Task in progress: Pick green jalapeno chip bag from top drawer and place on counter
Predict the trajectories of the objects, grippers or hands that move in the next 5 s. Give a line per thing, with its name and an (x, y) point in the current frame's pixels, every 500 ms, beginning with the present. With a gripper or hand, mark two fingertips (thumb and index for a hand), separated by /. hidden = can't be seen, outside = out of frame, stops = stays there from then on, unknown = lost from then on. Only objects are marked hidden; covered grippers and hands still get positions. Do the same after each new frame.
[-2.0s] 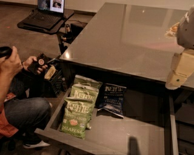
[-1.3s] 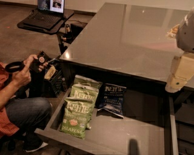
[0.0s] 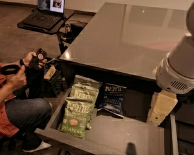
robot gripper: (151, 124)/(154, 73) (143, 132)/(147, 82) (131, 136)/(137, 92) (124, 137)/(132, 96) (121, 137)/(129, 96) (115, 131)/(123, 93) (110, 127)/(119, 91) (107, 124)/(115, 90) (104, 121)/(111, 89) (103, 119)/(110, 88) (102, 116)/(108, 88)
human hand on the left: (15, 74)/(24, 66) (23, 71)/(31, 64) (22, 70)/(30, 63) (12, 68)/(21, 62) (25, 63)/(33, 55) (26, 62)/(34, 55) (26, 65)/(34, 58) (30, 65)/(38, 59) (34, 64)/(42, 58) (37, 66)/(45, 60) (40, 67)/(48, 62)

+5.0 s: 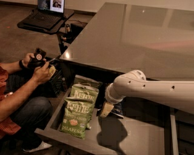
blue chip bag: (112, 100) (112, 100) (113, 100) (114, 99) (114, 99) (116, 98) (119, 98) (125, 99) (126, 99) (133, 101) (135, 102)
robot gripper: (102, 116)/(108, 88) (103, 115)/(108, 89) (104, 109)/(107, 96) (105, 105)/(106, 100) (105, 104)/(106, 101) (105, 103)/(107, 99) (108, 102)/(110, 98) (113, 102)/(115, 98) (113, 101)/(115, 97) (117, 103)/(119, 99) (119, 104)/(121, 100)
human hand on the left: (40, 67)/(48, 62) (34, 68)/(42, 63) (29, 68)/(36, 63) (22, 67)/(30, 62) (13, 66)/(22, 59) (12, 69)/(22, 62) (10, 71)/(18, 63) (13, 62)/(20, 54) (2, 69)/(8, 63) (11, 65)/(19, 58) (1, 70)/(8, 62)

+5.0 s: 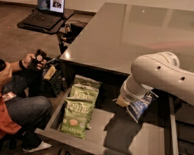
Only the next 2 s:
blue chip bag: (135, 102) (138, 106) (138, 114) (134, 119) (125, 119)
robot gripper: (119, 104)/(121, 100) (119, 108)/(121, 104) (117, 114)/(120, 110) (113, 118)/(115, 113) (105, 118)/(108, 114)
human hand on the left: (1, 70)/(8, 62) (0, 72)/(3, 68) (2, 71)/(7, 65) (3, 68)/(11, 62) (4, 68)/(13, 63)

